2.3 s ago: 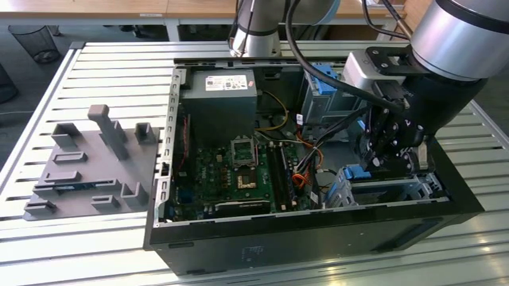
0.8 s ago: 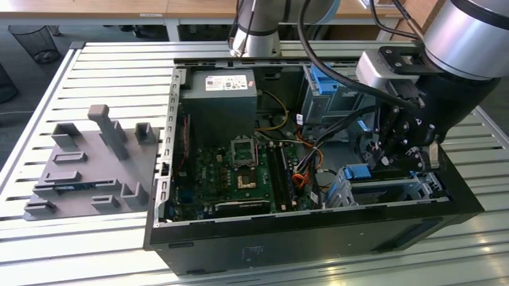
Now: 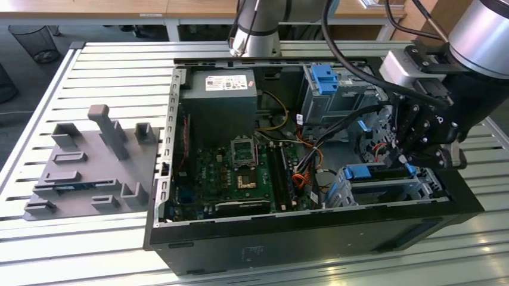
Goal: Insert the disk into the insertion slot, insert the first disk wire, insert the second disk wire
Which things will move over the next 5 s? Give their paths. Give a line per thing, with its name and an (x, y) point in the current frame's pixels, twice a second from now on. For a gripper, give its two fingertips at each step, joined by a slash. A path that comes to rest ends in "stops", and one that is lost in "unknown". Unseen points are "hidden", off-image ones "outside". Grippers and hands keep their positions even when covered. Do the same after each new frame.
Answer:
gripper: (394, 164)/(394, 164) (397, 160)/(397, 160) (397, 157)/(397, 157) (396, 155)/(396, 155) (394, 152)/(395, 152) (393, 149)/(394, 152) (390, 143)/(393, 150) (388, 138)/(393, 149) (389, 135)/(393, 146) (391, 136)/(396, 146) (392, 139)/(396, 150)

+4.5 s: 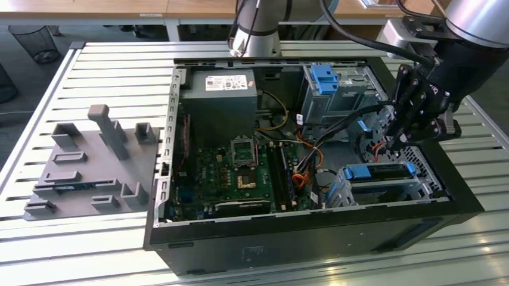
gripper: (391, 136)/(396, 146) (392, 139)/(396, 150) (392, 141)/(396, 151) (393, 145)/(395, 148) (393, 145)/(395, 149) (393, 146)/(395, 150) (393, 149)/(395, 153) (394, 150)/(397, 154) (394, 152)/(396, 155) (394, 156)/(396, 160) (395, 158)/(397, 161)

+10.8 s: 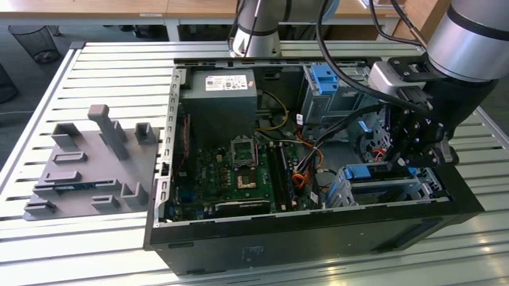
gripper: (391, 161)/(395, 167) (392, 158)/(397, 166) (397, 159)/(397, 159) (397, 158)/(397, 159) (397, 158)/(397, 159) (397, 158)/(397, 158) (392, 159)/(393, 159) (386, 159)/(386, 159) (382, 159)/(382, 160) (383, 155)/(383, 156) (385, 147)/(385, 147)

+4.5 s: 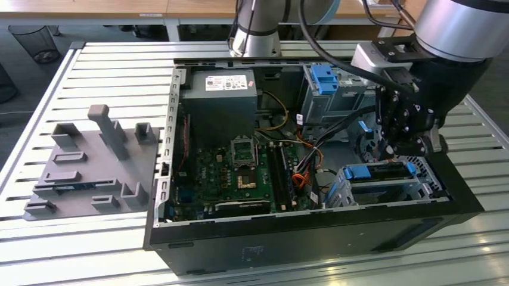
gripper: (383, 155)/(383, 156) (385, 147)/(385, 147) (382, 141)/(382, 141) (379, 136)/(380, 136) (376, 134)/(377, 135) (373, 134)/(373, 134) (371, 133)/(371, 134) (370, 133)/(370, 134) (369, 132)/(369, 132) (367, 128)/(369, 131) (365, 125)/(369, 132)

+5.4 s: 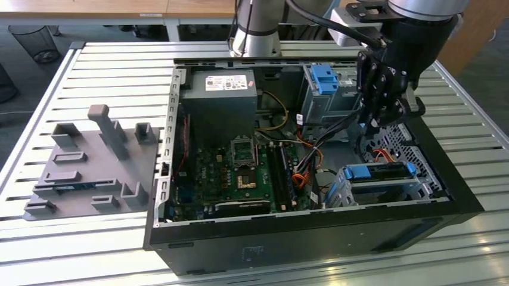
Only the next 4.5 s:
gripper: (363, 123)/(369, 133) (363, 126)/(369, 136) (362, 129)/(368, 139) (362, 131)/(368, 141) (363, 133)/(368, 142) (365, 136)/(366, 140) (364, 136)/(366, 139) (361, 131)/(363, 134) (362, 133)/(364, 136) (365, 137)/(366, 141)

